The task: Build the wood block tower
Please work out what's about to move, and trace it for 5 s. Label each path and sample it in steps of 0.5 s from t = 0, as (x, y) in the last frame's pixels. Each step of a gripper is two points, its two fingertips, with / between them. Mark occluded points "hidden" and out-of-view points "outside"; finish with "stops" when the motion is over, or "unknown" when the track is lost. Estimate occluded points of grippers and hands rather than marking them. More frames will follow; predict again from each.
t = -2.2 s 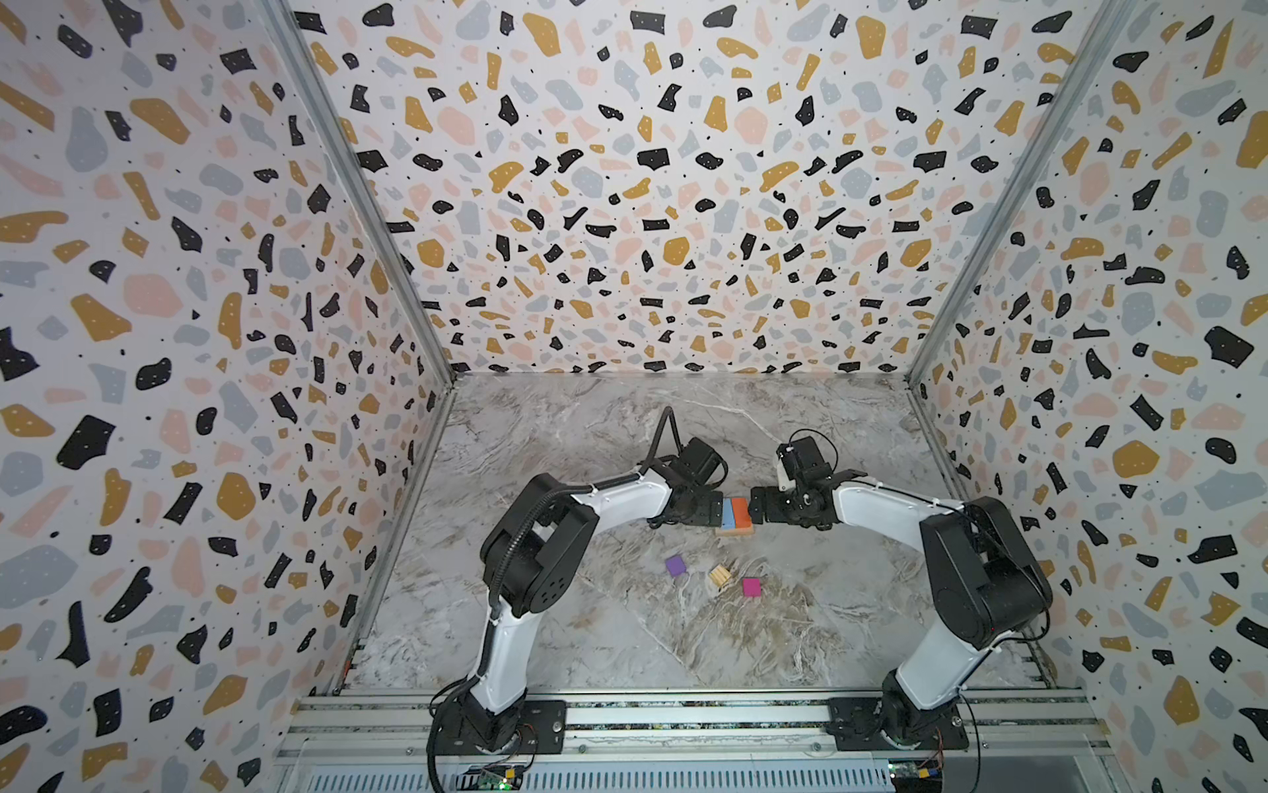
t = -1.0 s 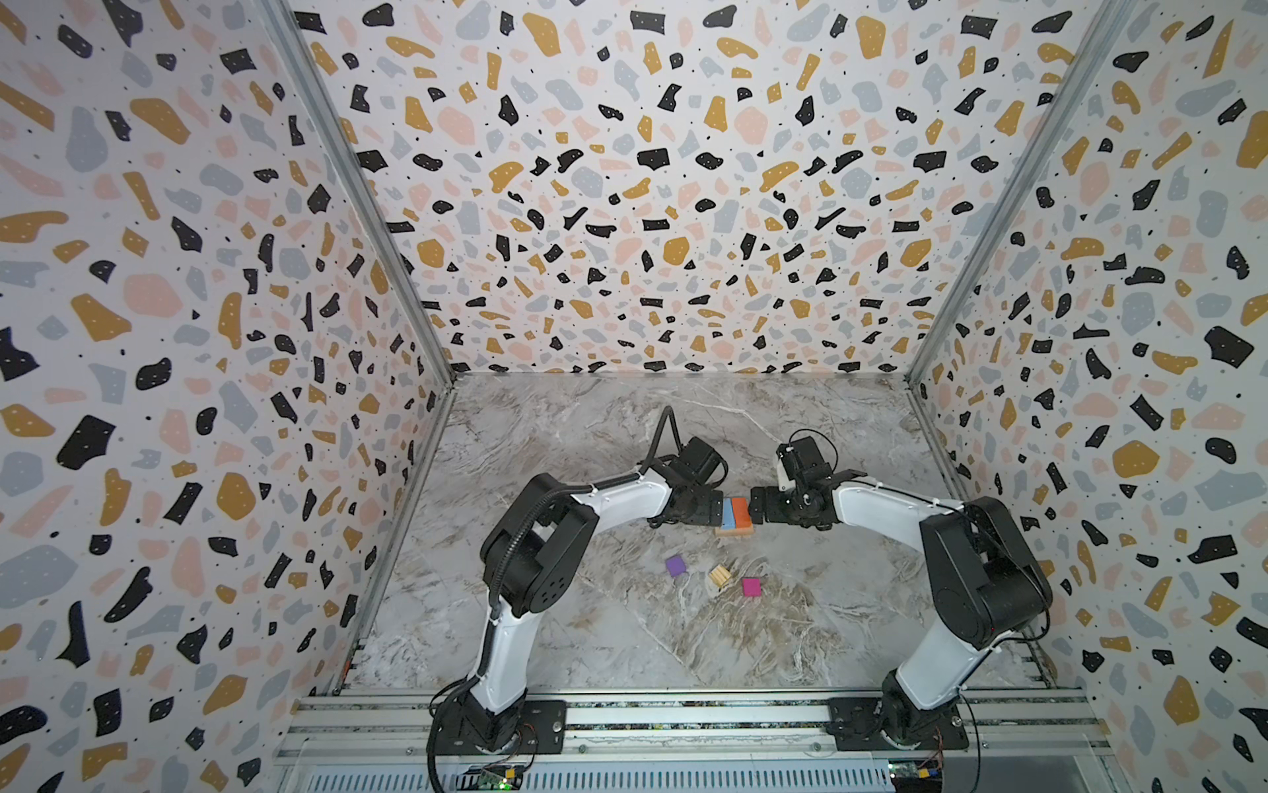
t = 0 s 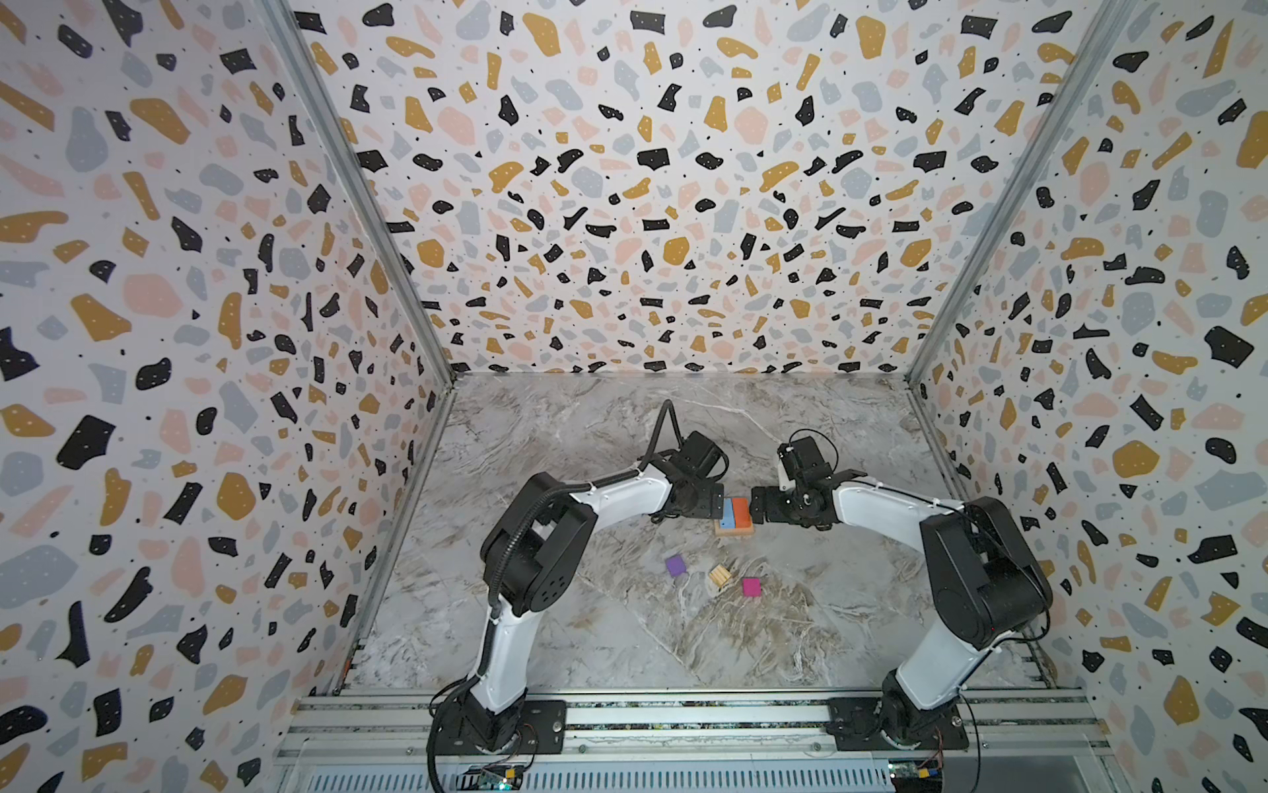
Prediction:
left gripper: (721, 500)/(721, 508) (695, 497)/(695, 505) (670, 494)/(670, 502) (644, 492)/(644, 500) (638, 493)/(638, 501) (632, 494)/(632, 502) (632, 494)/(632, 502) (634, 494)/(634, 502) (643, 497)/(643, 505) stops
right gripper: (749, 511)/(749, 504) (730, 513)/(724, 502) (712, 514)/(699, 500) (693, 515)/(674, 498) (691, 517)/(673, 502) (689, 519)/(672, 506) (686, 510)/(672, 497) (688, 500)/(678, 488) (711, 496)/(708, 483) (727, 508)/(725, 494) (727, 510)/(725, 496)

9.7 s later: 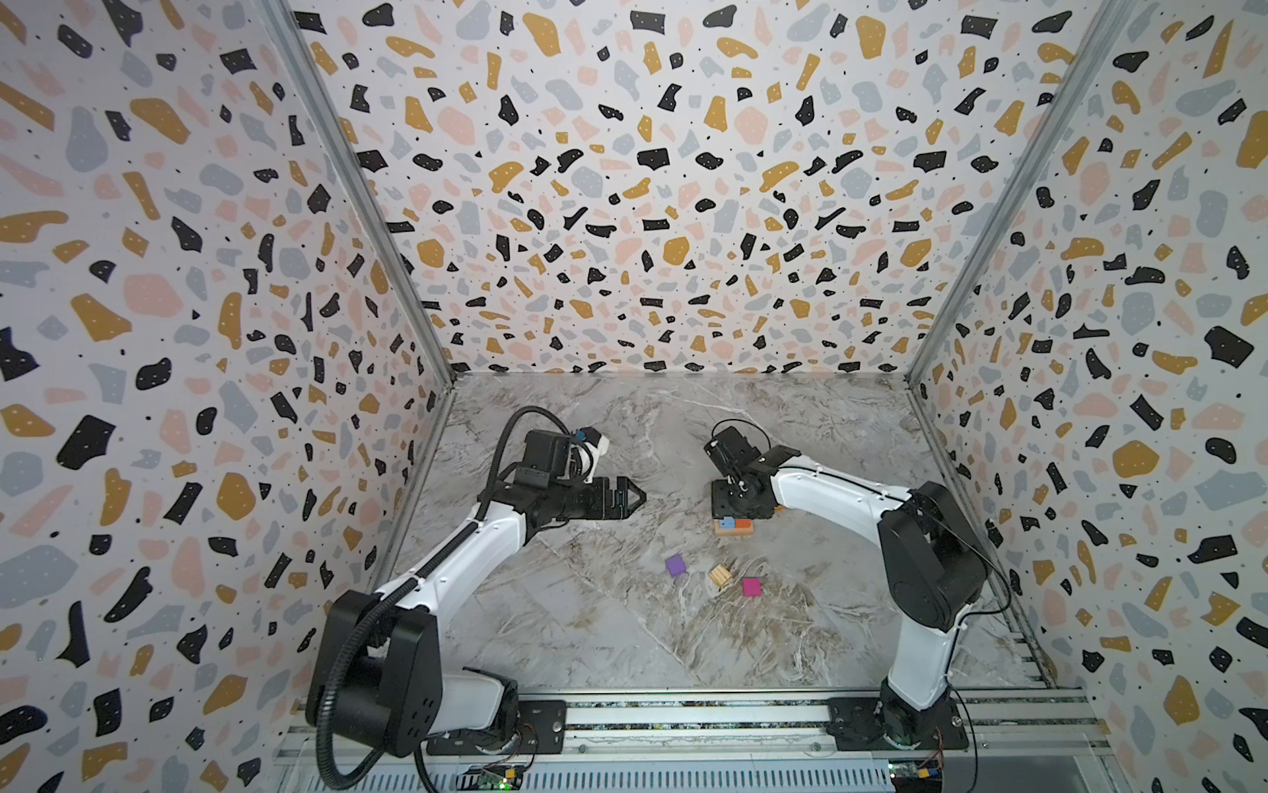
right gripper: (723, 511)/(723, 498) (723, 511)/(723, 498) (723, 513)/(723, 498) (722, 513)/(722, 495) (721, 513)/(721, 492) (719, 513)/(719, 489) (726, 511)/(726, 485) (750, 504)/(750, 480) (773, 498)/(773, 474) (767, 513)/(767, 490) (763, 511)/(763, 490)

